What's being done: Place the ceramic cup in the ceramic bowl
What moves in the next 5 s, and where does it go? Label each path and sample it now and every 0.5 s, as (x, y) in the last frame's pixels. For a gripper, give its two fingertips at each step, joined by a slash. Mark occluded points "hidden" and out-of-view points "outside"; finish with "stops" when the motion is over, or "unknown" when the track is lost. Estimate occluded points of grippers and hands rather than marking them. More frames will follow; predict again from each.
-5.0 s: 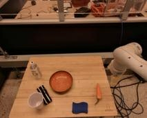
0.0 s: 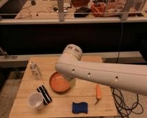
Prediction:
robot's right gripper: (73, 86)/(63, 69) (65, 88)/(55, 71) (62, 88)/(51, 72) (59, 89)/(47, 73) (56, 89)/(43, 75) (53, 90)/(40, 76) (48, 91)/(34, 78) (44, 92)/(30, 80) (43, 93)/(28, 82) (42, 94)/(27, 83) (42, 95)/(27, 84)

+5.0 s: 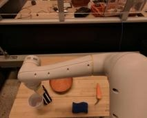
translucent white cup: (36, 101) (35, 101) (34, 101) (34, 102) (33, 102) (32, 102) (31, 102) (31, 103) (30, 103) (29, 103) (28, 103)
robot's right gripper: (42, 95)/(27, 84) (42, 95)/(27, 85) (42, 95)/(26, 86) (43, 96)/(26, 87) (44, 96)/(27, 88) (44, 97)/(28, 88) (45, 98)/(29, 89) (45, 96)/(29, 88) (45, 98)/(28, 91) (45, 98)/(28, 92) (45, 99)/(29, 93)

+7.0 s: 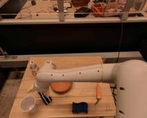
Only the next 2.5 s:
robot's right gripper: (48, 96)/(29, 92) (47, 96)/(27, 96) (45, 96)/(25, 102) (45, 96)/(26, 104) (43, 98)/(28, 104) (38, 101)/(34, 102)

